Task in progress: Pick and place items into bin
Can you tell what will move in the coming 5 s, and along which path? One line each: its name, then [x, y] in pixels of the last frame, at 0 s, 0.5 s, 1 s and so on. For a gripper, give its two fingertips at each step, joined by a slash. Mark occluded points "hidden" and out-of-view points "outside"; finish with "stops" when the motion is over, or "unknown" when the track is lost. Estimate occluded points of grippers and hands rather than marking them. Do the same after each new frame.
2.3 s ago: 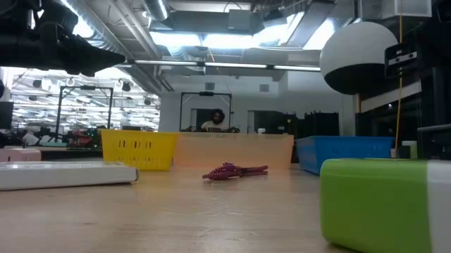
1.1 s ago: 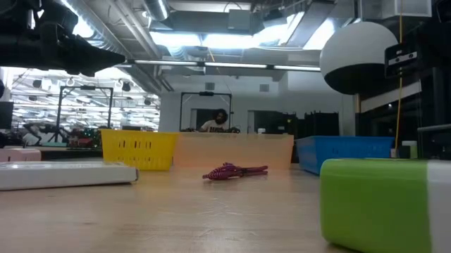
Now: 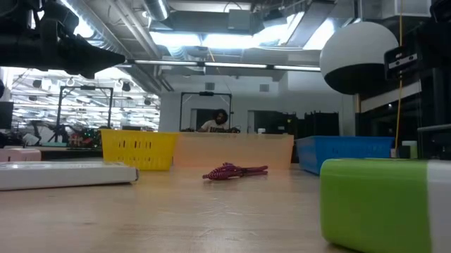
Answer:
robot's left gripper: [125, 59]/[125, 59] [125, 60]/[125, 60] [122, 52]/[122, 52] [134, 50]/[134, 50] [152, 61]/[152, 61] [169, 66]/[169, 66] [178, 66]/[178, 66] [177, 68]/[177, 68] [170, 74]/[170, 74] [151, 54]/[151, 54] [120, 38]/[120, 38]
robot's right gripper: [422, 31]/[422, 31] [419, 32]/[419, 32] [379, 42]/[379, 42] [354, 56]/[353, 56] [344, 54]/[344, 54] [332, 60]/[332, 60] [331, 44]/[331, 44] [319, 55]/[319, 55] stops

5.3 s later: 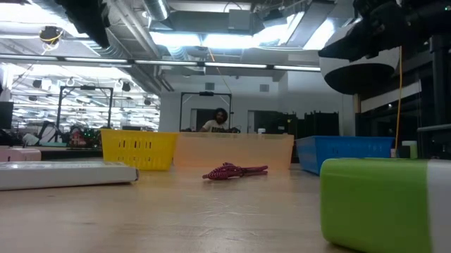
robot's left gripper: [106, 48]/[105, 47] [102, 65]/[100, 60] [82, 70]/[74, 62] [47, 87]/[39, 85] [47, 87]/[38, 85] [45, 87]/[43, 84] [42, 89]/[53, 86] [27, 93]/[49, 92] outside/[23, 121] [2, 142]/[33, 141] [5, 144]/[38, 143]

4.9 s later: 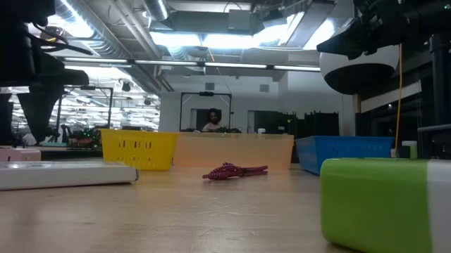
small pink box: [17, 157] [12, 156] [6, 156] [20, 149] [57, 116] [102, 72] [126, 48] [140, 41] [149, 53] [155, 71] [154, 87]
robot's left gripper: [8, 142]/[40, 141] outside/[24, 158] outside/[12, 160] [13, 148]/[31, 151] [57, 116]/[68, 112] [106, 73]/[110, 65] [130, 44]/[131, 36] [140, 42]/[142, 35] [160, 59]/[162, 51] [159, 75]/[162, 67] [154, 85]/[158, 80]
robot's right gripper: [316, 48]/[316, 48] [316, 48]/[316, 48] [316, 48]/[316, 48] [316, 48]/[316, 48] [316, 48]/[316, 48] [316, 46]/[316, 46] [315, 44]/[315, 44] [314, 44]/[314, 44] [308, 60]/[308, 60] [303, 61]/[303, 61] [301, 53]/[301, 53]

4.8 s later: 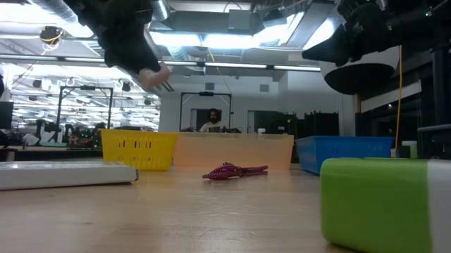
small pink box: [155, 75] [151, 104] [147, 132] [142, 145] [140, 150] [142, 153] [146, 157] stops
robot's left gripper: [154, 77]/[158, 70] [150, 106]/[154, 103] [145, 132]/[147, 134] [141, 144]/[143, 147] [140, 144]/[143, 147] [148, 138]/[150, 141] [150, 135]/[153, 139] [149, 137]/[147, 141] [153, 109]/[151, 108] [177, 93]/[176, 92] [173, 68]/[173, 68]

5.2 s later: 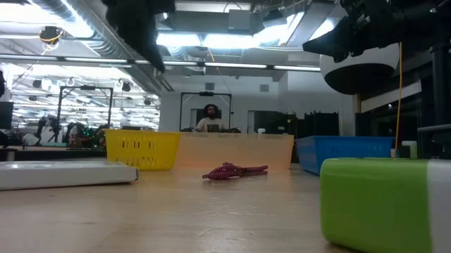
clear plastic item: hidden hidden hidden hidden hidden hidden hidden hidden hidden [175, 73] [186, 60]
robot's left gripper: [163, 72]/[163, 72] [146, 98]/[146, 98] [146, 108]/[146, 110] [141, 123]/[143, 128] [132, 128]/[133, 132] [122, 149]/[122, 154] [119, 158]/[119, 162] [117, 161]/[117, 162] [128, 136]/[129, 137] [160, 91]/[160, 91] [186, 75]/[185, 74]
robot's right gripper: [302, 47]/[302, 47] [302, 47]/[302, 47] [301, 47]/[301, 47] [299, 33]/[299, 33] stops

